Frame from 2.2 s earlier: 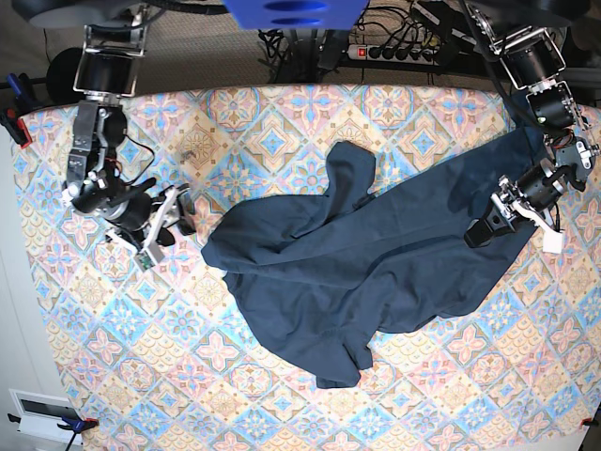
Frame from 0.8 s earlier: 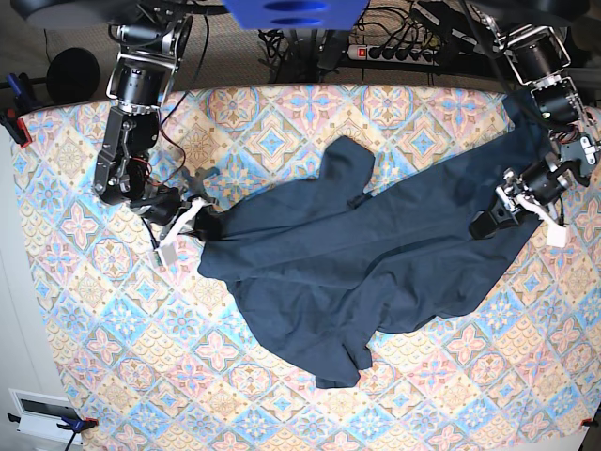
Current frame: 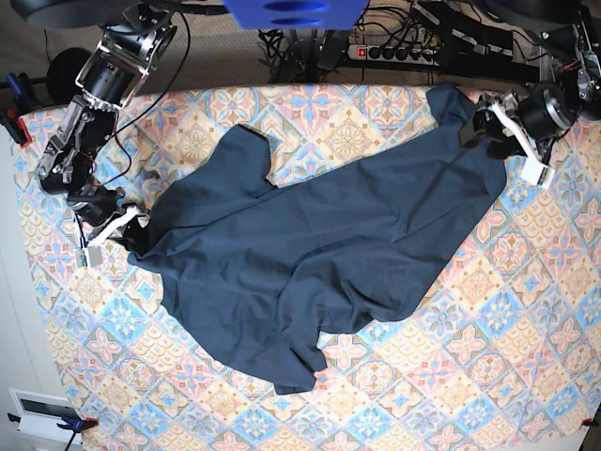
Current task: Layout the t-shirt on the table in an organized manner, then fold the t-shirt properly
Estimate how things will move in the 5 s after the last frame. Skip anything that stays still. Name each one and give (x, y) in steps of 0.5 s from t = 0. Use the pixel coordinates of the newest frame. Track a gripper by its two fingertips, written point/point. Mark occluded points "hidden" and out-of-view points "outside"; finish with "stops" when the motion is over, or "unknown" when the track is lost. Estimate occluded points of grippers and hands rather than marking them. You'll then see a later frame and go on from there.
dark blue t-shirt: (317, 241) (317, 241) (313, 244) (300, 262) (324, 317) (299, 397) (266, 395) (289, 306) (295, 282) (282, 270) (269, 260)
robot's left gripper: (486, 144)/(460, 134) (476, 94)/(450, 88) (437, 103)/(437, 103) (535, 201)/(534, 201) (527, 327)/(526, 326) outside (510, 447)/(510, 447) (507, 288)/(506, 288) (500, 211)/(500, 211) (511, 175)/(495, 177) (503, 235)/(484, 239)
robot's right gripper: (146, 238)/(145, 238) (144, 252)/(143, 252) (144, 250)/(143, 250) (109, 281)/(108, 281) (83, 363)/(82, 363) outside (79, 414)/(78, 414) (113, 302)/(112, 303) (116, 242)/(115, 242) (71, 221)/(70, 221) (76, 214)/(67, 217)

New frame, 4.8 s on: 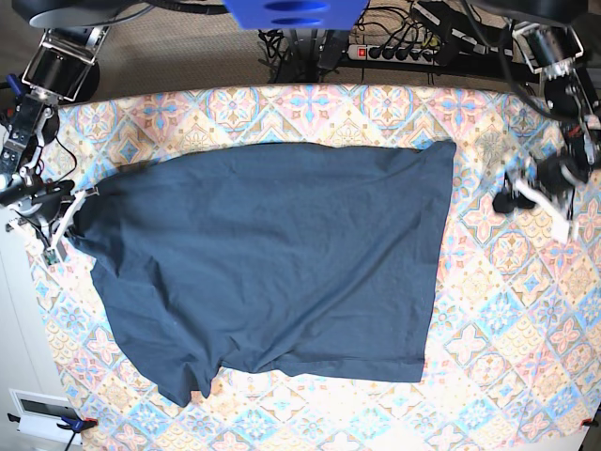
dark blue t-shirt: (269, 260) (269, 260) (269, 260) (269, 260) (269, 260) (269, 260) (269, 264) (271, 270) (272, 276) stops
robot's left gripper: (513, 202)/(494, 205) (465, 258)/(447, 266) (419, 278)/(399, 283) (438, 286)/(427, 292) (432, 290)/(414, 298) (421, 288)/(403, 297) (438, 275)/(422, 285) (423, 292)/(422, 292) (445, 332)/(441, 335) (497, 282)/(470, 297) (512, 213)/(487, 228)
robot's right gripper: (72, 220)/(71, 220) (81, 229)/(68, 234) (120, 230)/(107, 236) (121, 229)/(109, 236) (122, 230)/(109, 237) (121, 230)/(109, 237) (121, 229)/(109, 236) (121, 229)/(109, 236) (123, 228)/(111, 235) (138, 218)/(126, 225) (153, 214)/(141, 222)

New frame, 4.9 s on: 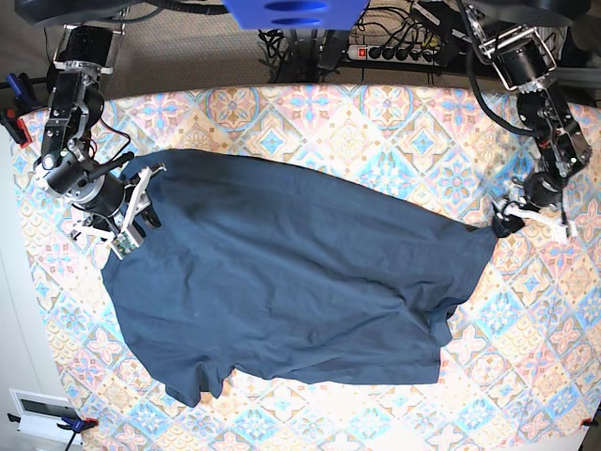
robot's left gripper: (521, 215)/(497, 230) (476, 232)/(458, 251) (478, 299)/(478, 300) (481, 306)/(481, 307) (482, 304)/(482, 304) (484, 304)/(483, 304) stops
robot's right gripper: (153, 214)/(141, 223) (153, 215)/(141, 223) (158, 164)/(147, 172) (193, 131)/(184, 142) (153, 197)/(143, 206) (160, 161)/(150, 172) (189, 164)/(180, 175) (195, 148)/(187, 160) (173, 146)/(162, 166) (165, 141)/(155, 161) (164, 140)/(161, 145)

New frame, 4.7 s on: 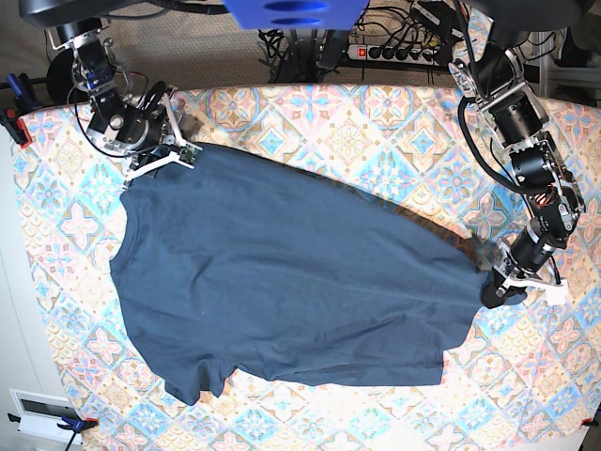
dark blue t-shirt: (272, 275) (285, 261) (297, 247) (302, 233) (296, 227) (291, 243) stops
robot's left gripper: (485, 300)/(484, 300) (482, 281)/(482, 282) (486, 220)/(486, 220) (501, 166)/(501, 167) (495, 185)/(494, 186) (477, 229)/(477, 229) (475, 225)/(473, 228) (480, 211)/(467, 225) (493, 204)/(483, 218) stops
robot's right gripper: (166, 137)/(157, 156) (147, 161)/(147, 162) (136, 157)/(136, 157) (110, 121)/(110, 122) (87, 143)/(87, 143) (119, 202)/(119, 202) (112, 191)/(112, 191) (104, 162)/(89, 177) (165, 130)/(154, 148) (207, 158)/(197, 177) (209, 143)/(199, 162)

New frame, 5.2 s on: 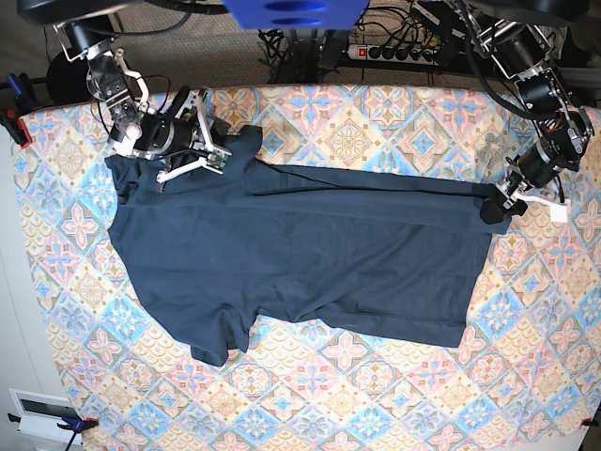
robot's left gripper: (494, 201)/(482, 215) (493, 200)/(482, 214) (494, 200)/(483, 215) (492, 195)/(481, 209) (463, 192)/(448, 203) (468, 181)/(446, 191) (475, 177)/(450, 185) (452, 181)/(450, 182) (471, 177)/(469, 178) stops
robot's right gripper: (208, 136)/(202, 149) (192, 168)/(191, 168) (149, 222)/(148, 223) (183, 208)/(183, 208) (159, 183)/(149, 194) (155, 184)/(146, 194) (124, 194)/(113, 203) (111, 182)/(96, 189) (111, 155)/(92, 156) (119, 174)/(104, 172) (120, 168)/(116, 167)

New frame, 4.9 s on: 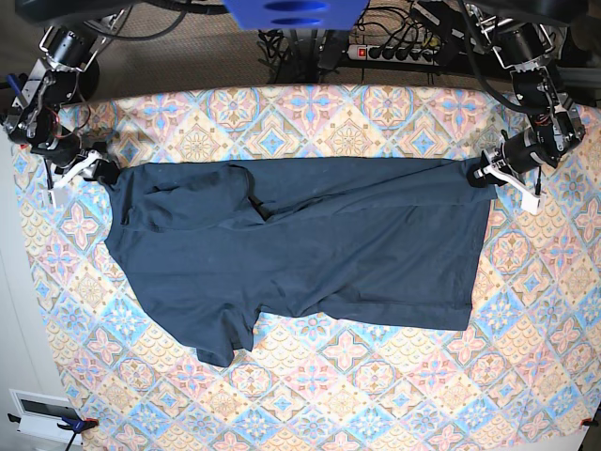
dark blue t-shirt: (290, 241) (295, 228) (300, 209) (304, 188) (299, 185) (294, 184) (294, 184) (294, 184) (293, 184) (297, 184) (309, 185)
robot's left gripper: (471, 176)/(469, 177) (481, 166)/(479, 166) (487, 136)/(485, 137) (507, 125)/(505, 126) (513, 116)/(498, 119) (541, 161)/(526, 169) (520, 221)/(506, 234) (493, 249)/(477, 261) (480, 245)/(467, 262) (457, 260)/(456, 261) (492, 249)/(491, 250)
robot's right gripper: (120, 169)/(105, 167) (116, 169)/(114, 169) (114, 130)/(112, 130) (113, 121)/(111, 122) (111, 118)/(104, 118) (93, 125)/(83, 125) (85, 130)/(70, 132) (86, 131)/(69, 134) (81, 173)/(63, 176) (106, 234)/(87, 240) (160, 255)/(144, 261)

